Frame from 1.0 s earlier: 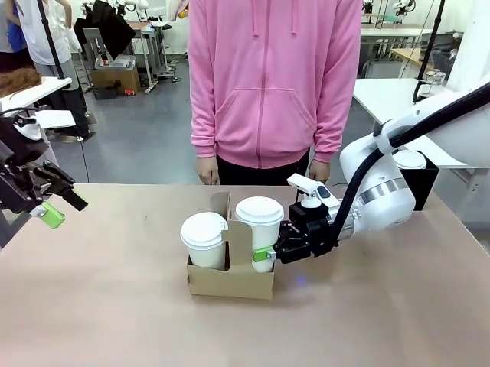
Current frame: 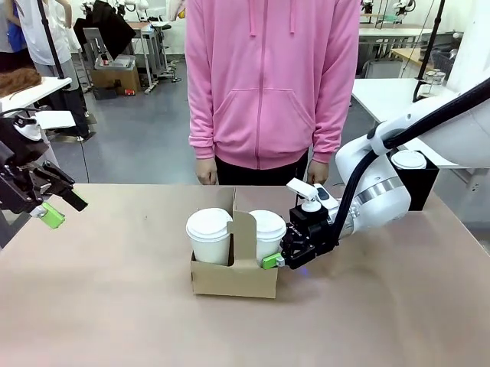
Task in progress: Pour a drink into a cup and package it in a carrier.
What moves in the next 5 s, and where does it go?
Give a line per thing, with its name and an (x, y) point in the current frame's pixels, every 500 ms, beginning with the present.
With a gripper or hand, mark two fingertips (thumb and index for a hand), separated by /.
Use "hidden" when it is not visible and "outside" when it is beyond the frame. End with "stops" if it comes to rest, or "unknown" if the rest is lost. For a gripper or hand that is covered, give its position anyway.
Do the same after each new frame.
white lidded paper cup: (263, 244) (261, 246) (261, 246) (261, 246) (261, 246) (261, 246) (266, 243) hidden (384, 81) hidden hidden
white lidded paper cup: (211, 242) (209, 246) (209, 246) (209, 246) (209, 246) (209, 246) (214, 242) (296, 122) (401, 85) (425, 90) (434, 92)
brown cardboard cup carrier: (234, 255) (234, 258) (234, 258) (234, 258) (234, 258) (234, 258) (238, 256) (302, 133) (390, 91) (431, 94) (441, 96)
hand on the left: (214, 183)/(207, 184) (214, 183)/(207, 184) (214, 183)/(208, 184) (217, 183)/(211, 184) (219, 180)/(214, 182) (226, 167)/(211, 182) (245, 209)/(239, 216) (327, 81)/(321, 87) (403, 57)/(410, 56) (444, 66)/(450, 63) (458, 69)/(465, 66)
hand on the right: (309, 183)/(315, 184) (309, 183)/(314, 185) (309, 183)/(315, 185) (312, 183)/(317, 185) (317, 183)/(322, 185) (316, 174)/(318, 178) (290, 155)/(292, 160) outside outside outside outside
robot's right gripper: (244, 242)/(261, 263) (266, 227)/(282, 250) (332, 204)/(342, 225) (375, 191)/(379, 205) stops

